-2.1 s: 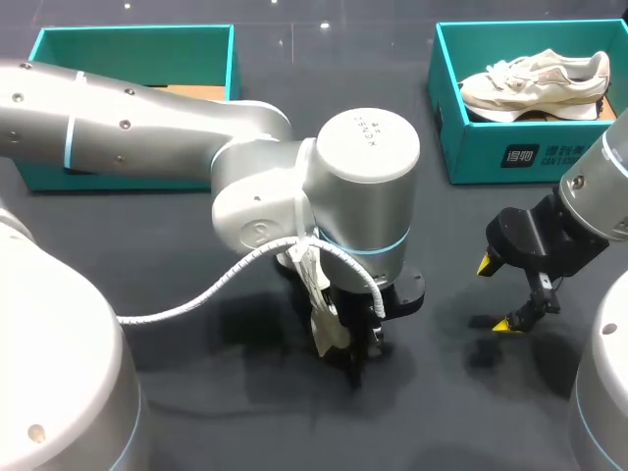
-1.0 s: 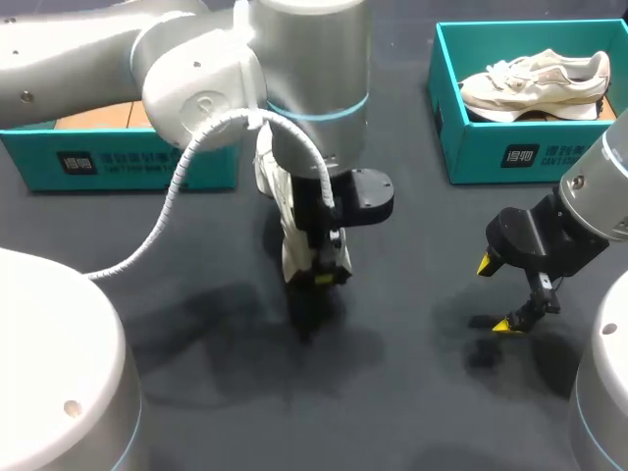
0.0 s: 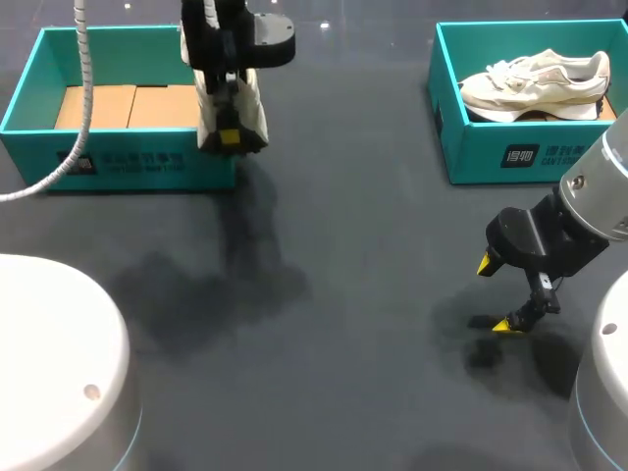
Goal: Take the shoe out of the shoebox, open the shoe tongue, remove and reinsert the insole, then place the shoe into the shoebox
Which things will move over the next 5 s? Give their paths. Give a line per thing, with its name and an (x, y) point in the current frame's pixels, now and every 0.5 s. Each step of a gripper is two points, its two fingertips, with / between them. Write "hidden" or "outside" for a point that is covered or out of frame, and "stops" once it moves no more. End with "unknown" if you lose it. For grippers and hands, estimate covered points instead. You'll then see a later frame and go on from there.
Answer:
white sneaker with black logo: (224, 84) (174, 64) (162, 54) (118, 32) (75, 10) (67, 4) (83, 18) (92, 27) (100, 36) (99, 47) (110, 66)
robot's left gripper: (230, 132)/(230, 139) (173, 96)/(172, 101) (162, 87)/(161, 92) (131, 68)/(131, 73) (66, 32)/(64, 36) (48, 24)/(44, 29) (32, 40)/(23, 43) (31, 45)/(22, 48) (15, 48)/(5, 49) (10, 53)/(0, 52) (23, 65)/(13, 63)

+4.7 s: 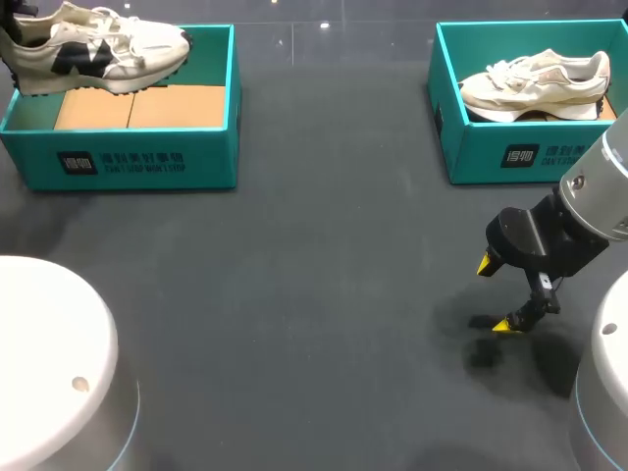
white sneaker with black logo: (97, 52) (118, 75) (130, 98) (132, 108) (133, 118) (134, 126) stops
robot's left gripper: (11, 56)/(1, 55) (35, 73)/(26, 71) (49, 94)/(40, 92) (50, 108)/(41, 106) (54, 119)/(45, 117) (57, 129)/(48, 127) (57, 133)/(49, 131) (65, 129)/(47, 125) (71, 109)/(40, 104) (69, 93)/(19, 87) (44, 65)/outside

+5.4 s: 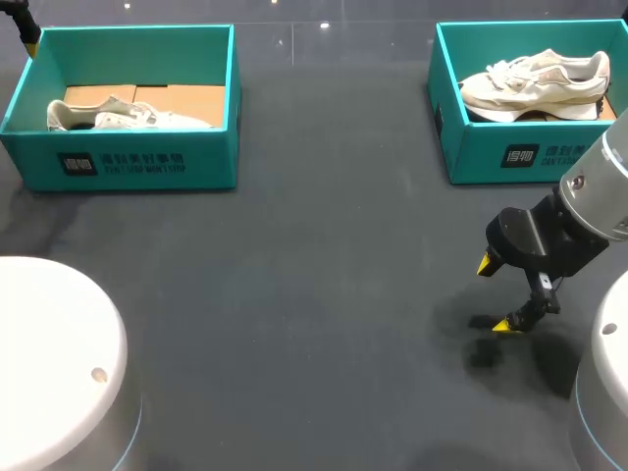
robot's right gripper: (498, 329)/(484, 279) (501, 306)/(494, 256) (521, 212)/(534, 171) (541, 160)/(562, 124) (541, 159)/(562, 124) (561, 114)/(602, 92) (560, 72)/(610, 65) (566, 54)/(615, 47) (576, 49)/(623, 42) (582, 57)/outside (586, 63)/(621, 60)

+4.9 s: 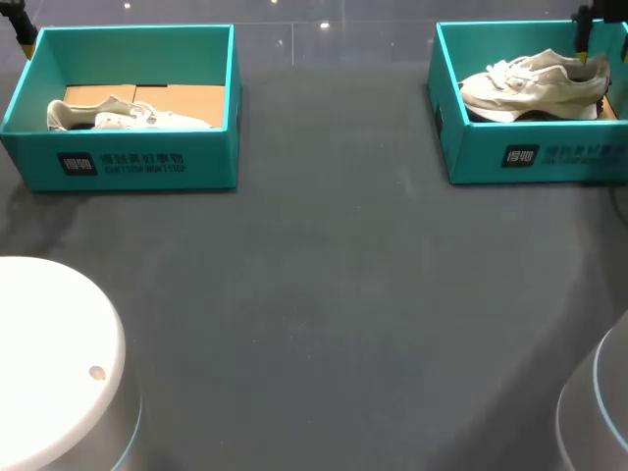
white and beige sneaker: (536, 88) (536, 88) (536, 88) (536, 88) (536, 88) (533, 88) (531, 82) (534, 71) (541, 55) (546, 39) (541, 25)
robot's right gripper: (584, 62)/(620, 58) (591, 73)/(614, 72) (586, 81)/(610, 80) (582, 85)/(614, 83) (576, 93)/(612, 91) (586, 93)/(605, 92) (588, 89)/(597, 89) (602, 74)/(611, 73) (611, 55)/(621, 54) (626, 34)/outside (623, 19)/outside

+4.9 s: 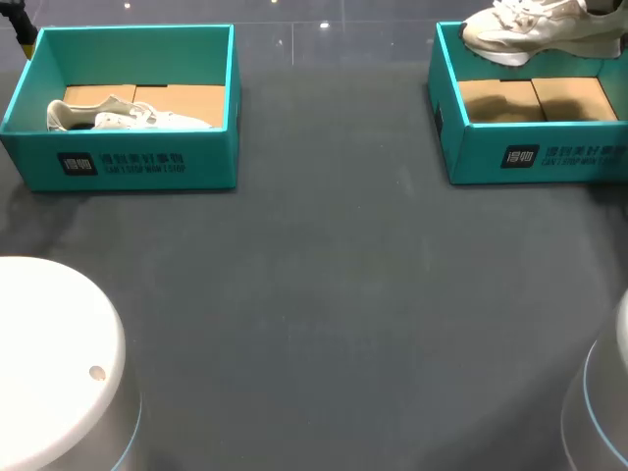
white and beige sneaker: (546, 27) (527, 20) (483, 36) (439, 72) (408, 119) (381, 167) (354, 215) (346, 239) (345, 254) (330, 286) (319, 300)
robot's right gripper: (625, 21)/outside (613, 13)/(624, 12) (569, 30)/(580, 28) (532, 74)/(545, 73) (506, 124)/(519, 123) (475, 183)/(489, 182) (448, 220)/(460, 218) (444, 220)/(456, 219) (443, 252)/(455, 251) (425, 281)/(436, 280) (411, 297)/(422, 296)

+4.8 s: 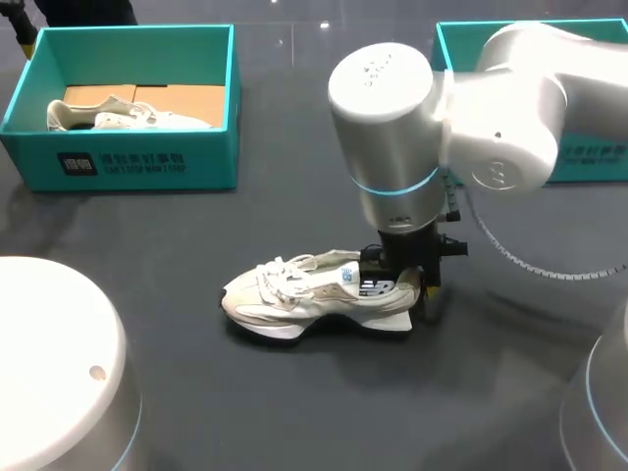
white and beige sneaker: (321, 295) (314, 308) (308, 316) stops
robot's right gripper: (414, 291)/(425, 291) (407, 306)/(418, 305) (398, 317)/(409, 317) (391, 316)/(413, 315) (362, 297)/(419, 291) (375, 265)/(433, 251) (399, 260)/(449, 242) (421, 266)/(451, 236) (434, 271)/(453, 241) (446, 294)/(453, 253) (440, 304)/(448, 260)

